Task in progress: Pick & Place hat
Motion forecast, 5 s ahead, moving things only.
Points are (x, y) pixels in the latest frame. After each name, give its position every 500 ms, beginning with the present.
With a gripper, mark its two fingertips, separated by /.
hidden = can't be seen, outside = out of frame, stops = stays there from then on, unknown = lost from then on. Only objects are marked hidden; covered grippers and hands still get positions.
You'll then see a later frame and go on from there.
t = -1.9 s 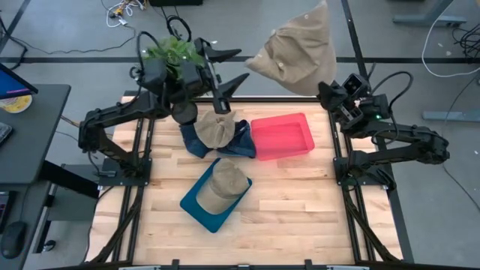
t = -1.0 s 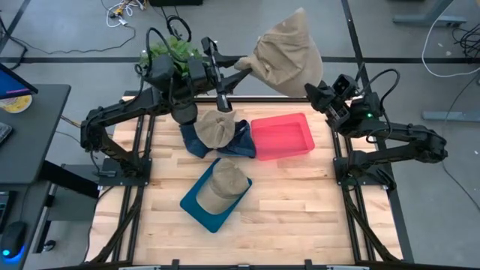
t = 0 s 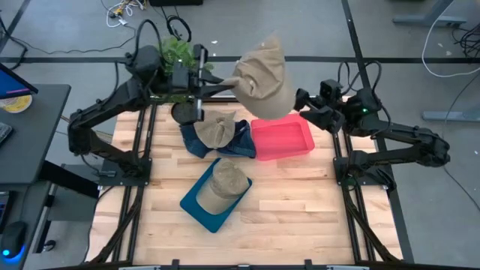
tan baseball cap: (263, 80) (244, 119) (224, 158) (215, 175) (214, 177) (223, 173) (223, 173) (227, 166) (232, 159) (239, 157) (250, 163)
robot's left gripper: (233, 84)/(233, 85) (210, 116)/(210, 117) (209, 140)/(208, 140) (211, 148)/(211, 149) (213, 147)/(213, 147) (215, 144)/(214, 145) (214, 143)/(213, 143) (217, 135)/(217, 136) (219, 135)/(218, 135) (232, 120)/(229, 123) (232, 104)/(223, 116)
robot's right gripper: (299, 114)/(284, 102) (296, 114)/(282, 104) (280, 121)/(269, 111) (269, 132)/(255, 123) (265, 146)/(249, 140) (265, 148)/(247, 140) (259, 157)/(242, 149) (273, 159)/(254, 155) (274, 157)/(263, 154) (274, 156)/(274, 156) (270, 151)/(270, 151)

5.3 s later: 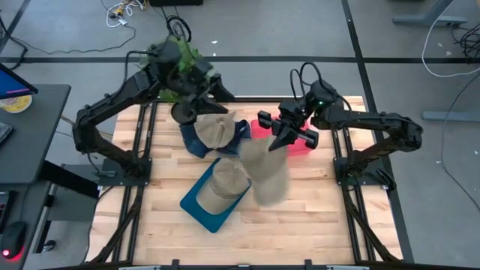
tan baseball cap: (265, 170) (255, 162) (260, 168) (265, 175) (265, 175) (278, 184) (283, 189) (281, 191) (280, 194) (270, 184) (273, 187)
robot's left gripper: (237, 102)/(228, 112) (248, 118)/(241, 122) (251, 131)/(243, 133) (251, 145)/(243, 146) (244, 156)/(234, 155) (248, 143)/(240, 144) (256, 148)/(248, 148) (252, 159)/(243, 159) (257, 149)/(248, 150) (260, 165)/(251, 166) (257, 166)/(248, 166)
robot's right gripper: (269, 149)/(269, 149) (271, 156)/(271, 156) (270, 157)/(270, 157) (270, 158)/(270, 158) (270, 162)/(270, 162) (285, 171)/(285, 171) (282, 170)/(282, 170) (280, 170)/(280, 170) (283, 177)/(283, 177) stops

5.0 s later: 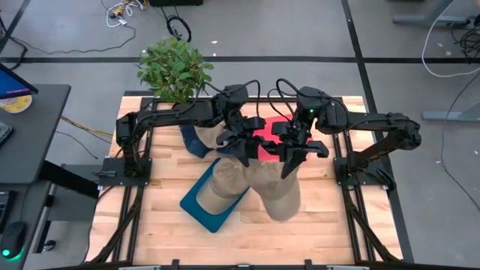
tan baseball cap: (273, 187) (273, 187) (268, 185) (258, 182) (247, 181) (236, 179) (227, 183) (221, 186) (217, 187) (214, 189) (214, 193)
robot's left gripper: (257, 166)/(248, 166) (248, 168)/(246, 168) (243, 168)/(243, 168) (234, 166)/(234, 166) (227, 171)/(227, 171) (224, 177)/(224, 177) (213, 182)/(213, 182) (204, 184)/(204, 184) (194, 188)/(194, 188) (195, 196)/(195, 196) (195, 201)/(195, 201)
robot's right gripper: (283, 178)/(283, 178) (284, 178)/(284, 178) (288, 178)/(279, 178) (295, 165)/(277, 164) (284, 135)/(268, 130) (283, 115)/(276, 111) (282, 114)/(278, 109) (277, 105)/(276, 102) (273, 104)/(273, 100) stops

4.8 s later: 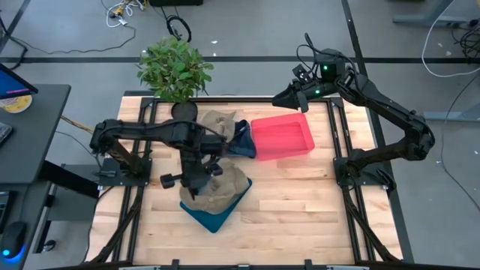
tan baseball cap: (214, 189) (215, 199) (218, 198) (219, 197) (223, 194) (222, 193) (220, 191) stops
robot's left gripper: (194, 200)/(194, 200) (199, 203)/(199, 203) (203, 204)/(203, 204) (207, 203)/(207, 203) (214, 191)/(214, 191) (214, 183)/(214, 183) (220, 170)/(220, 170) (217, 166)/(217, 166) (209, 167)/(209, 167) (207, 167)/(207, 167) (214, 167)/(214, 168)
robot's right gripper: (272, 104)/(272, 100) (272, 105)/(272, 100) (271, 112)/(270, 107) stops

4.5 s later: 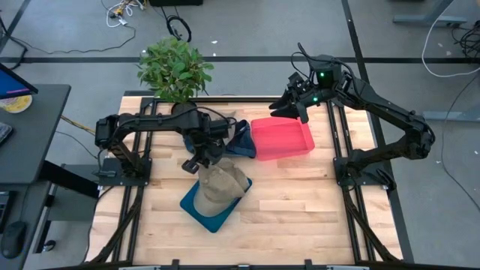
robot's left gripper: (207, 167)/(207, 167) (214, 167)/(214, 168) (220, 165)/(220, 166) (222, 162)/(214, 170) (221, 145)/(214, 159) (217, 112)/(221, 126) (218, 106)/(222, 116) stops
robot's right gripper: (271, 115)/(269, 108) (271, 115)/(269, 108) (271, 114)/(269, 108) (270, 115)/(269, 108) (264, 113)/(265, 109) (244, 102)/(247, 101) (238, 110)/(244, 114) (231, 112)/(237, 117) (230, 111)/(236, 116) (228, 114)/(233, 118) (228, 113)/(229, 113)

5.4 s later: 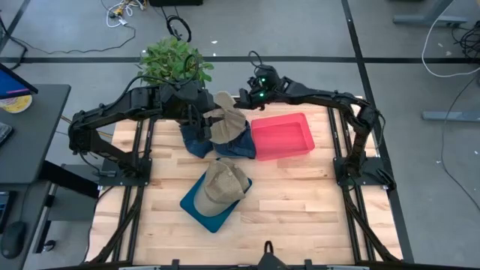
tan baseball cap: (225, 119) (243, 107) (253, 99) (250, 99) (250, 106) (253, 125) (257, 143) stops
robot's left gripper: (220, 108)/(223, 118) (223, 105)/(226, 115) (228, 91)/(232, 100) (235, 87)/(238, 94) (240, 96)/(241, 100) (240, 98)/(240, 98) (240, 97)/(240, 97) (239, 100)/(239, 100) stops
robot's right gripper: (234, 107)/(234, 107) (261, 100)/(261, 100) (277, 90)/(277, 90) (270, 92)/(270, 92) (270, 94)/(270, 94) (270, 95)/(270, 94) (266, 97)/(267, 95) (267, 97)/(267, 97) (277, 117)/(282, 109) (275, 140)/(279, 128) (271, 136)/(274, 128)

